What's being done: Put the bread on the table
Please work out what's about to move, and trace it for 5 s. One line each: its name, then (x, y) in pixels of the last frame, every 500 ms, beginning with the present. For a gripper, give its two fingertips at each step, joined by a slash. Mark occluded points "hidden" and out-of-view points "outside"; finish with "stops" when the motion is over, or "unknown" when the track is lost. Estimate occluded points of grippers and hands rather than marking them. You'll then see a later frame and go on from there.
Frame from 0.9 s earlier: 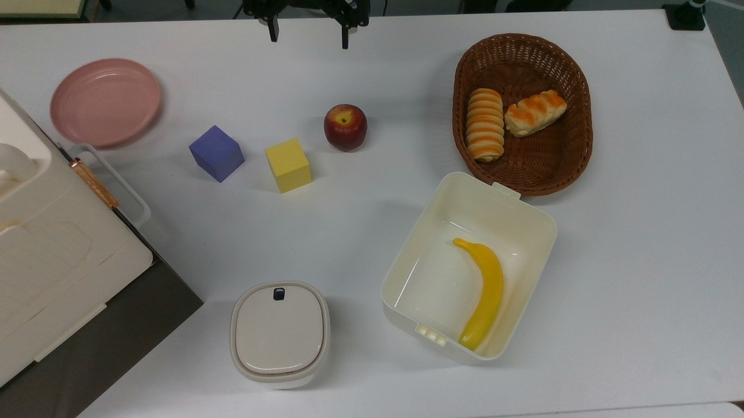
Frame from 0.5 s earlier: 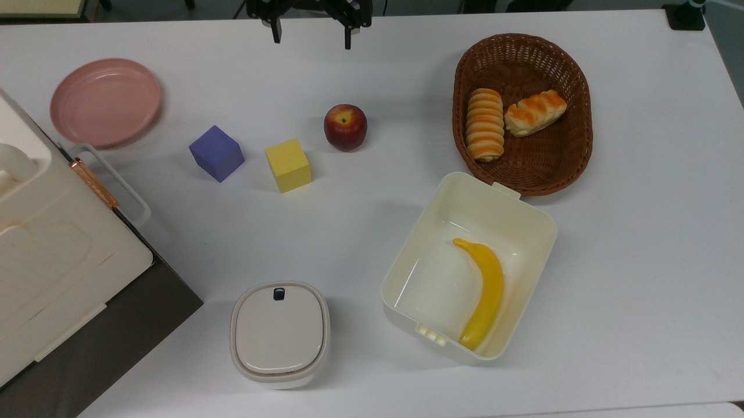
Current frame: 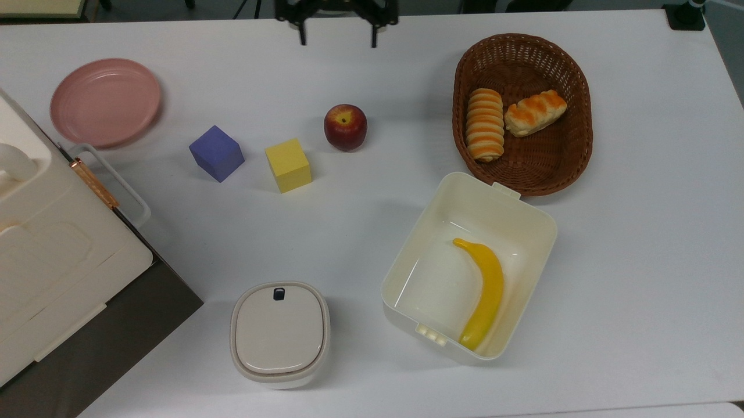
golden bread roll with orange patches: (536, 113) (536, 113) (536, 113) (536, 113) (536, 113) (538, 115) (534, 118) (521, 119) (463, 125) (361, 140) (335, 168)
black robot gripper: (303, 44)/(374, 46) (400, 39)/(467, 39) (472, 38)/(533, 43) (498, 68)/(554, 83) (504, 83)/(548, 112) (512, 93)/(549, 127) (521, 106)/(547, 129) (511, 104)/(536, 127) (451, 111)/(480, 128) (339, 122)/(376, 133) (283, 101)/(340, 110)

